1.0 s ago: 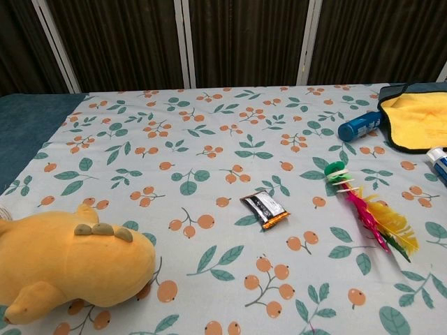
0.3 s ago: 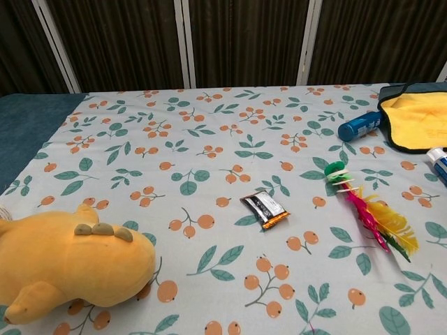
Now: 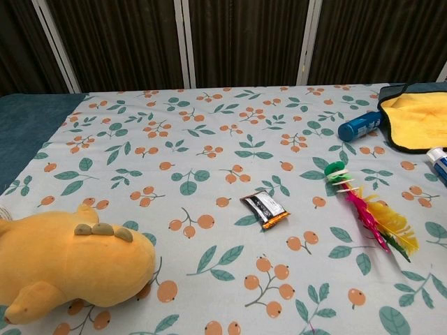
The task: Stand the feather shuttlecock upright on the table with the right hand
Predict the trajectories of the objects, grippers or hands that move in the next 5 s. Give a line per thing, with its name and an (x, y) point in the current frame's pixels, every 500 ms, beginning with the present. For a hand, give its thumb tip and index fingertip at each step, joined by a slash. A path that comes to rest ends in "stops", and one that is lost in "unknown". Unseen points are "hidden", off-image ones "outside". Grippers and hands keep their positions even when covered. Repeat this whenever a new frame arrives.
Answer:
feather shuttlecock: (371, 211) (371, 211) (371, 211) (371, 211) (369, 211) (369, 211) (366, 211) (367, 211) (366, 205) (365, 191) (369, 172)
right robot hand: outside (445, 205)/(423, 167) (418, 225)/(400, 193) (411, 228)/(379, 186) (411, 241)/(377, 207) (409, 243)/(390, 219) (402, 236)/(400, 228) (403, 234)/(403, 228) (402, 216)/(401, 210) (402, 196)/(401, 191) (400, 154)/(397, 147)

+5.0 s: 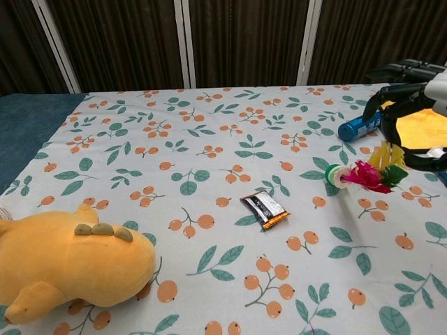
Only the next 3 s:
feather shuttlecock: (369, 172) (375, 157) (388, 151) (391, 154) (395, 158) (379, 153) (376, 153)
right robot hand: (400, 154)/(397, 147) (400, 126)/(397, 117) (412, 122)/(410, 114) (418, 124)/(415, 116) (421, 124)/(418, 114) (433, 115)/(414, 77) outside

